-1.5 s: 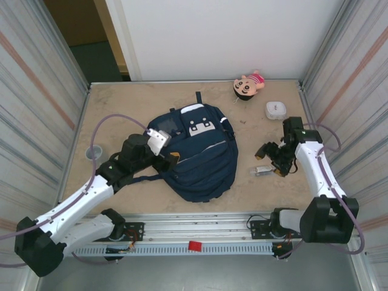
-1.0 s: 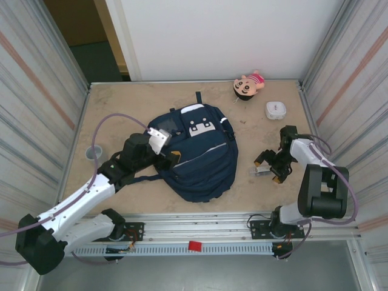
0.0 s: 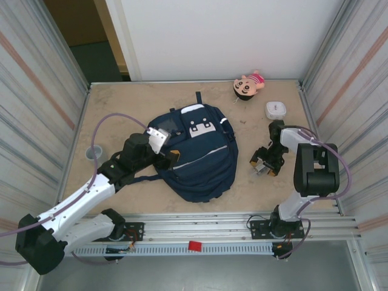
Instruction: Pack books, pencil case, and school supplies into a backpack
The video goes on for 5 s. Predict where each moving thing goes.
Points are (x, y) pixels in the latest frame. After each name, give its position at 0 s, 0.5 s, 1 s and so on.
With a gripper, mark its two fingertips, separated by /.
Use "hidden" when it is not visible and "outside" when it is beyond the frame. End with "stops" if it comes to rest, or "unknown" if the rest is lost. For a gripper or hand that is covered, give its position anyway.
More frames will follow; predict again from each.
small clear plastic case: (260, 169) (261, 166) (263, 163) (261, 160) (240, 159) (213, 159) (205, 154) (205, 150) stops
robot's left gripper: (160, 139)/(176, 150) (168, 142)/(183, 156) (201, 154)/(211, 172) (196, 150)/(201, 158) (196, 149)/(196, 149) (197, 142)/(197, 142) stops
robot's right gripper: (255, 165)/(268, 173) (258, 166)/(267, 170) (263, 155)/(270, 162) (260, 155)/(267, 162) (238, 150)/(244, 157) (211, 151)/(215, 159) (205, 144)/(210, 155) (217, 147)/(220, 154) (210, 150)/(212, 154) (208, 144)/(209, 147) (211, 144)/(215, 152)

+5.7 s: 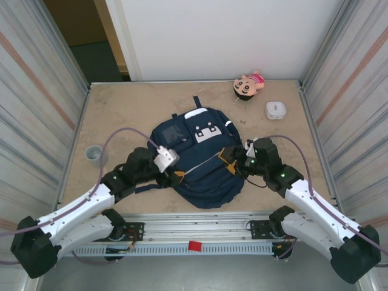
robot's left gripper: (173, 157)/(183, 171) (170, 172)/(175, 186) (179, 179)/(179, 180) (182, 176)/(182, 176) (183, 180)/(183, 180) (188, 179)/(189, 181) (188, 162)/(193, 181) (185, 158)/(188, 174) (189, 171)/(189, 172) (186, 174)/(187, 175) (187, 174)/(187, 175)
robot's right gripper: (220, 154)/(225, 162) (213, 161)/(216, 165) (213, 159)/(215, 162) (207, 163)/(212, 169) (201, 162)/(202, 162) (197, 154)/(197, 154) (202, 152)/(203, 152) (203, 154)/(204, 154) (204, 153)/(205, 154) (204, 148)/(208, 151) (216, 147)/(222, 150)

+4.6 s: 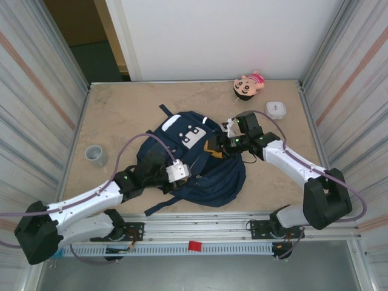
navy blue backpack: (195, 159) (195, 159) (195, 159) (194, 158) (194, 158) (194, 159) (194, 159) (194, 159) (193, 159) (192, 159) (185, 158)
robot's left gripper: (186, 174)/(187, 175) (187, 174)/(187, 175) (189, 175)/(190, 176) (191, 175)/(192, 176) (192, 175)/(192, 176) (190, 175)/(191, 176) (188, 172)/(189, 173) (174, 158)/(185, 173) (170, 168)/(185, 164) (181, 176)/(189, 168) (166, 165)/(167, 164)
robot's right gripper: (205, 147)/(209, 151) (218, 148)/(224, 150) (210, 167)/(217, 164) (209, 178)/(217, 175) (206, 178)/(212, 175) (206, 179)/(209, 176) (220, 169)/(220, 169) (221, 169)/(221, 168) (219, 169)/(219, 169) (218, 170)/(218, 169) (203, 183)/(203, 183)

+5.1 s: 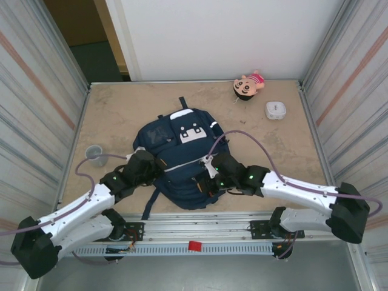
navy blue backpack: (184, 157) (183, 157) (183, 157) (183, 157) (183, 157) (182, 157) (175, 159) (171, 160) stops
robot's left gripper: (163, 164)/(164, 163) (159, 169)/(166, 161) (160, 175)/(168, 167) (161, 177)/(167, 171) (164, 173)/(165, 172) (164, 172)/(165, 171) (154, 171)/(155, 170) (142, 170)/(153, 164) (174, 156)/(186, 167) (191, 163)/(193, 168) (192, 167)/(193, 168)
robot's right gripper: (199, 184)/(199, 184) (192, 183)/(192, 183) (191, 183)/(191, 183) (191, 183)/(191, 183) (191, 183)/(191, 183) (186, 182)/(189, 180) (198, 172)/(199, 172) (201, 171)/(201, 171) (201, 170)/(201, 170) (201, 168)/(201, 168) (212, 158)/(212, 158)

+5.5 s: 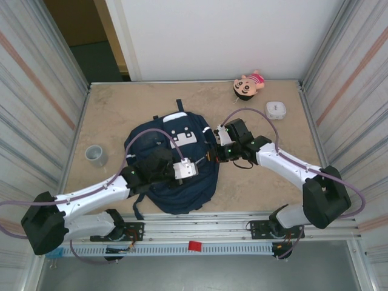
navy blue backpack: (174, 161) (175, 161) (175, 161) (179, 156) (193, 150) (196, 149) stops
robot's left gripper: (192, 170)/(193, 171) (191, 163)/(197, 180) (148, 162)/(167, 165) (150, 176)/(162, 175) (168, 160)/(180, 160) (152, 149)/(173, 149) (111, 153)/(136, 154) (99, 158)/(124, 156) (112, 152)/(134, 154) (116, 134)/(137, 135) (119, 135)/(139, 136)
robot's right gripper: (210, 155)/(210, 155) (211, 147)/(223, 146) (197, 149)/(214, 146) (200, 158)/(211, 158) (217, 151)/(229, 154) (235, 137)/(253, 144) (265, 130)/(286, 136) (256, 147)/(277, 147) (257, 138)/(276, 139) (259, 134)/(278, 136) (259, 134)/(278, 136)

